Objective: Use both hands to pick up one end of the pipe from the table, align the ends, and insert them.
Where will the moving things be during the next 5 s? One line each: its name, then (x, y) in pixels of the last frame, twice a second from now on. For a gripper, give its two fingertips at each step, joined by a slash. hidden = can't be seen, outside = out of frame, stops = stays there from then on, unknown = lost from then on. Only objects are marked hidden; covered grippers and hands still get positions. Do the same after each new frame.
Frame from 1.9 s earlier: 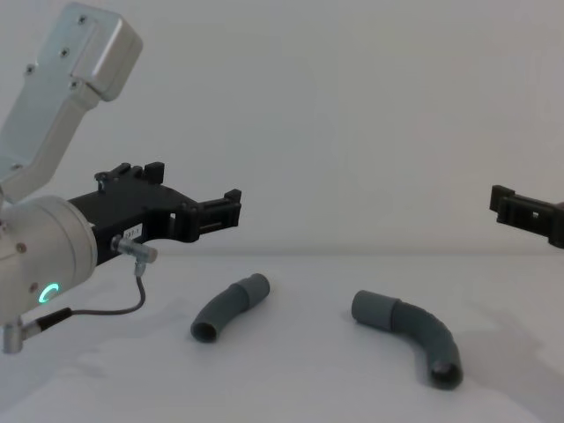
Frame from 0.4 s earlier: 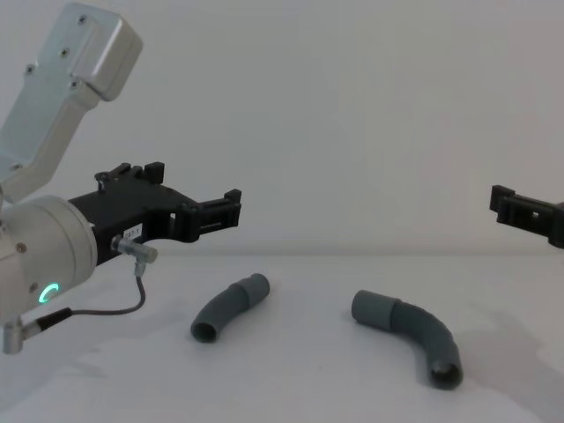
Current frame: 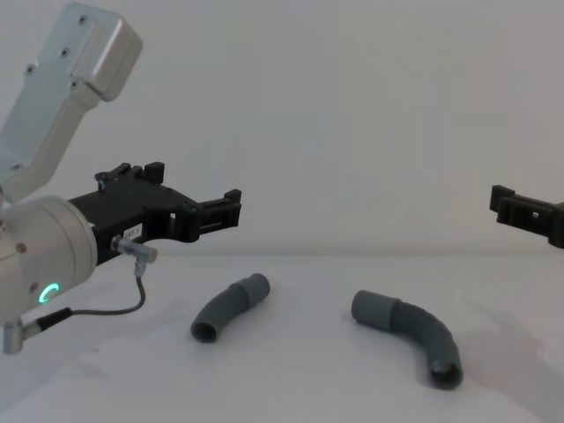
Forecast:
robot's left gripper: (162, 169)/(235, 199) (162, 169)/(235, 199) (165, 171)/(238, 200) (174, 204)/(245, 228) (161, 232)/(230, 258) (151, 251)/(220, 279) (174, 255)/(239, 282) (188, 268)/(250, 293) (197, 278)/(258, 303) (211, 277)/(271, 301) (213, 279)/(273, 304)
robot's right gripper: (493, 192)/outside (493, 192)/outside (493, 193)/outside (476, 213)/(555, 200) (436, 233)/(511, 221) (407, 257)/(481, 247) (388, 274)/(461, 264) (380, 284)/(453, 274) (378, 299)/(451, 288) (383, 315)/(455, 304) (377, 327)/(449, 314)

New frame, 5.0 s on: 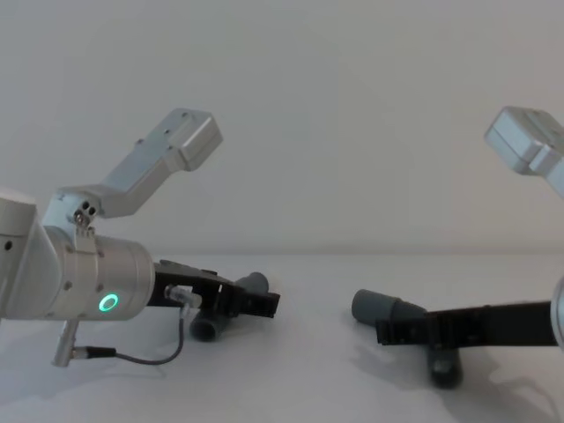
gray hose with white connector: (232, 302) (231, 302) (230, 302) (229, 302) (229, 302) (229, 302) (229, 296) (238, 247) (253, 194) (271, 154) (287, 140)
gray hose with wide socket: (414, 329) (414, 329) (414, 329) (409, 331) (406, 333) (411, 334) (418, 323) (462, 270) (516, 208) (540, 162) (501, 157)
robot's left gripper: (213, 279)/(273, 304) (211, 280)/(271, 305) (211, 281)/(270, 307) (214, 283)/(266, 306) (225, 289)/(251, 300) (227, 290)/(248, 299) (228, 283)/(249, 293) (240, 234)/(259, 246) (261, 171)/(277, 188) (282, 135)/(292, 161) (298, 120)/(302, 152)
robot's right gripper: (377, 327)/(449, 314) (373, 331)/(445, 317) (372, 331)/(444, 317) (381, 330)/(434, 319) (398, 327)/(420, 322) (404, 325)/(416, 323) (410, 314)/(421, 312) (452, 262)/(463, 258) (525, 203)/(536, 197) (553, 154)/(562, 144) (504, 160)/(511, 147)

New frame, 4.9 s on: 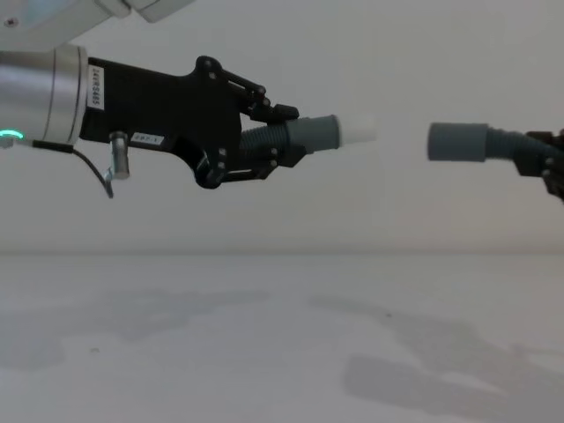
gray hose with wide socket: (505, 156) (484, 159) (471, 158) (467, 152) (471, 144) (479, 139) (481, 144) (475, 142) (475, 136) (480, 134) (484, 131)
robot's right gripper: (514, 156)/(521, 144) (476, 161)/(481, 147) (463, 155)/(469, 141) (461, 144)/(467, 131) (463, 133)/(469, 120) (478, 130)/(485, 118) (478, 138)/(484, 126) (468, 135)/(474, 123) (471, 123)/(477, 112) (473, 130)/(478, 118) (476, 129)/(482, 117)

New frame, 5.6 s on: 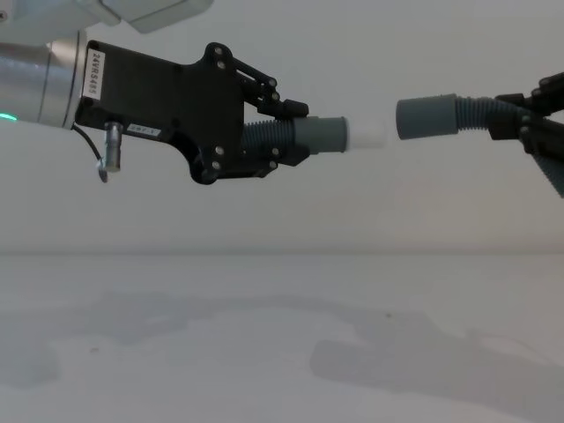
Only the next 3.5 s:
gray hose with wide socket: (490, 128) (473, 117) (464, 115) (494, 105) (493, 113) (490, 123) (473, 129) (463, 135)
robot's right gripper: (486, 120)/(492, 108) (469, 109)/(475, 97) (455, 105)/(461, 92) (489, 95)/(494, 83) (499, 104)/(503, 91) (482, 114)/(487, 102) (466, 119)/(470, 107) (454, 128)/(458, 116)

